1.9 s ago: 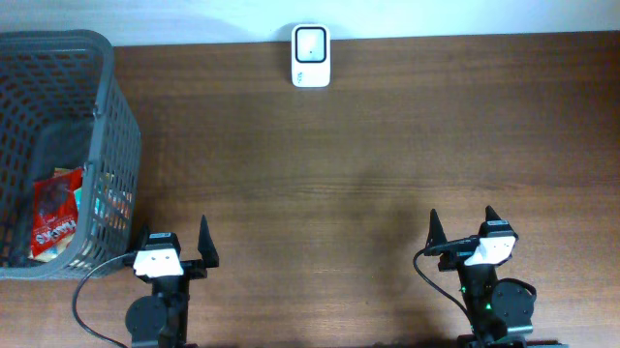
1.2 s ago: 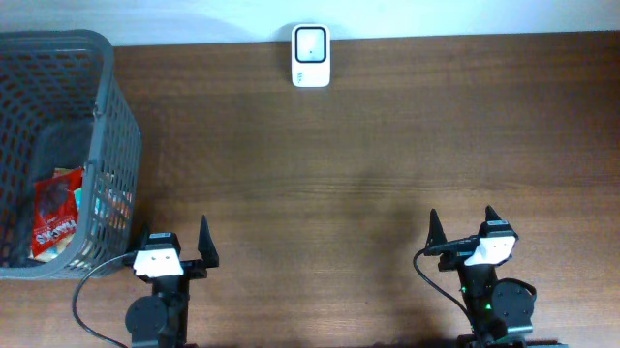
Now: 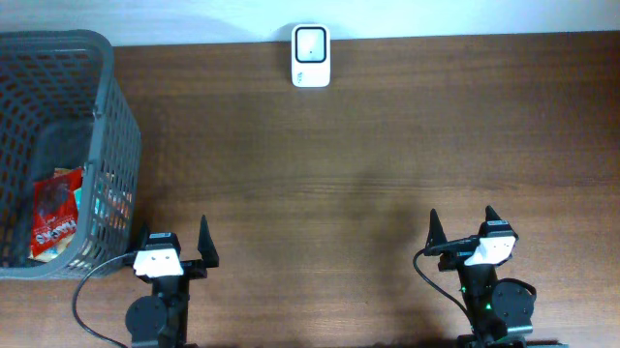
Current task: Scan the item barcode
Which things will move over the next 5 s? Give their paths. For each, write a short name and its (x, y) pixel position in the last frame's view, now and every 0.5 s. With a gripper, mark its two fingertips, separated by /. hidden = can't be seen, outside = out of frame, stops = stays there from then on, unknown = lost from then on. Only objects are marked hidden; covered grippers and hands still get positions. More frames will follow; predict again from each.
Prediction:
teal tissue pack: (89, 202) (89, 202) (89, 202) (89, 202) (89, 202) (89, 202) (89, 202) (85, 189) (66, 124) (35, 55) (192, 117)
robot's left gripper: (150, 223)/(202, 218) (150, 223)/(202, 218) (162, 214)/(215, 217) (126, 201)/(208, 227) (103, 62)/(174, 70) outside/(37, 112) (35, 202)/(77, 168) (84, 209)/(113, 187) (104, 198)/(104, 198) (44, 58)/(44, 58) (249, 102)/(249, 102)

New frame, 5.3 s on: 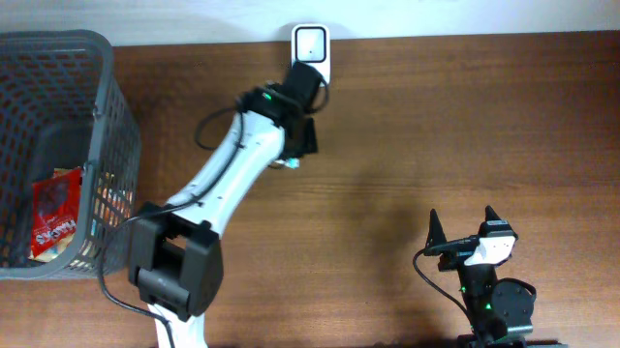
teal tissue pack: (287, 155) (328, 162) (328, 162) (328, 162) (328, 162) (328, 162) (332, 161) (338, 159) (344, 157) stops
red Hacks candy bag: (56, 211) (56, 211) (56, 211) (56, 211) (49, 197) (15, 131) (69, 115) (182, 134) (296, 152) (316, 161) (283, 163)
robot's left gripper: (292, 148)/(292, 148) (301, 139)/(338, 142) (9, 133)/(62, 95) (29, 187)/(72, 158) (49, 229)/(76, 209) (31, 168)/(31, 168) (88, 54)/(88, 54) (269, 138)/(269, 138) (308, 164)/(308, 164) (315, 165)/(315, 165) (282, 177)/(298, 173)

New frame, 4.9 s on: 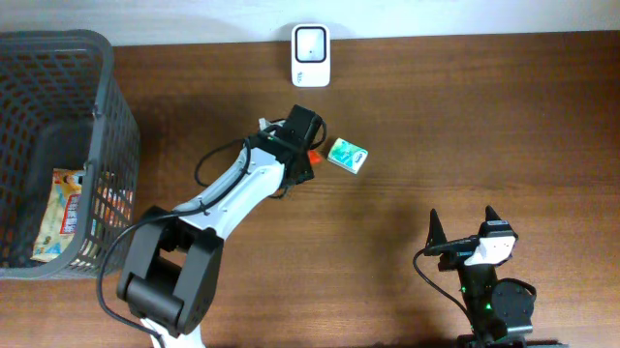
yellow snack bag: (63, 216) (63, 216) (63, 216) (63, 216) (63, 216) (63, 216) (64, 210) (61, 167) (112, 102) (227, 115) (241, 166)
robot's left gripper: (281, 174)/(288, 172) (266, 124)/(266, 124) (297, 185)/(297, 185) (262, 94)/(283, 94) outside/(4, 93) (51, 195)/(82, 172) (83, 213)/(103, 199) (51, 136)/(51, 136) (138, 79)/(138, 79) (252, 118)/(252, 118) (240, 155)/(265, 147)

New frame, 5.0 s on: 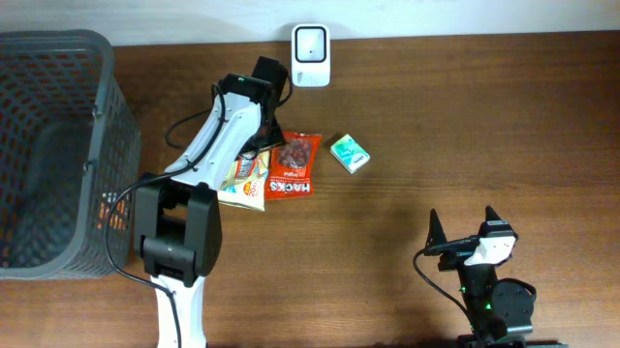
orange tissue pack: (112, 210) (112, 210) (112, 210) (110, 208) (93, 184) (69, 95) (209, 85) (301, 125) (328, 171) stops
robot's left gripper: (240, 155)/(265, 147) (128, 55)/(188, 34) outside/(14, 131) (87, 235)/(116, 205) (105, 215)/(105, 215) (51, 108)/(51, 108) (206, 93)/(206, 93) (311, 133)/(311, 133) (294, 135)/(329, 138) (221, 86)/(279, 88) outside/(47, 81)

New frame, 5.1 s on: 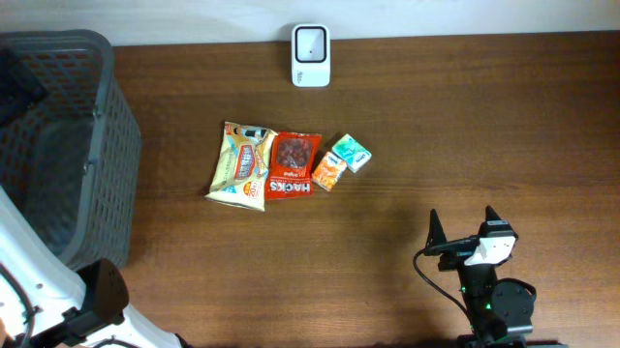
teal tissue pack: (352, 153) (352, 153) (352, 153) (352, 153) (351, 153) (351, 153) hidden (370, 157) (395, 171) (394, 172) (370, 169)
robot's right gripper: (435, 212)/(485, 209) (410, 234)/(440, 203) (405, 193)/(449, 185) (362, 159)/(384, 164) (347, 159)/(358, 156) (354, 164)/(362, 162) (361, 156)/(362, 156) (368, 153)/(368, 153) (432, 177)/(439, 185) (400, 166)/(414, 174) (383, 169)/(383, 169)

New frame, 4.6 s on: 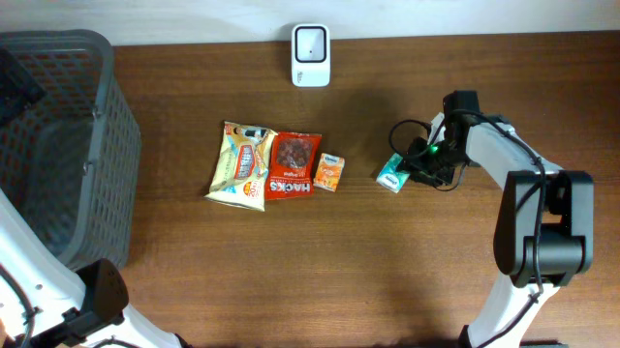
teal tissue pack: (393, 172) (364, 168) (312, 175) (332, 119) (328, 71) (327, 29) (363, 16) (514, 98) (614, 174) (618, 187) (618, 187)
robot's right gripper: (399, 169)/(413, 176) (372, 164)/(372, 164) (317, 168)/(316, 168) (343, 111)/(344, 111) (339, 35)/(340, 35) (316, 40)/(317, 40) (371, 17)/(371, 17) (546, 95)/(546, 95) outside (554, 132)/(578, 162) (365, 152)/(379, 155)

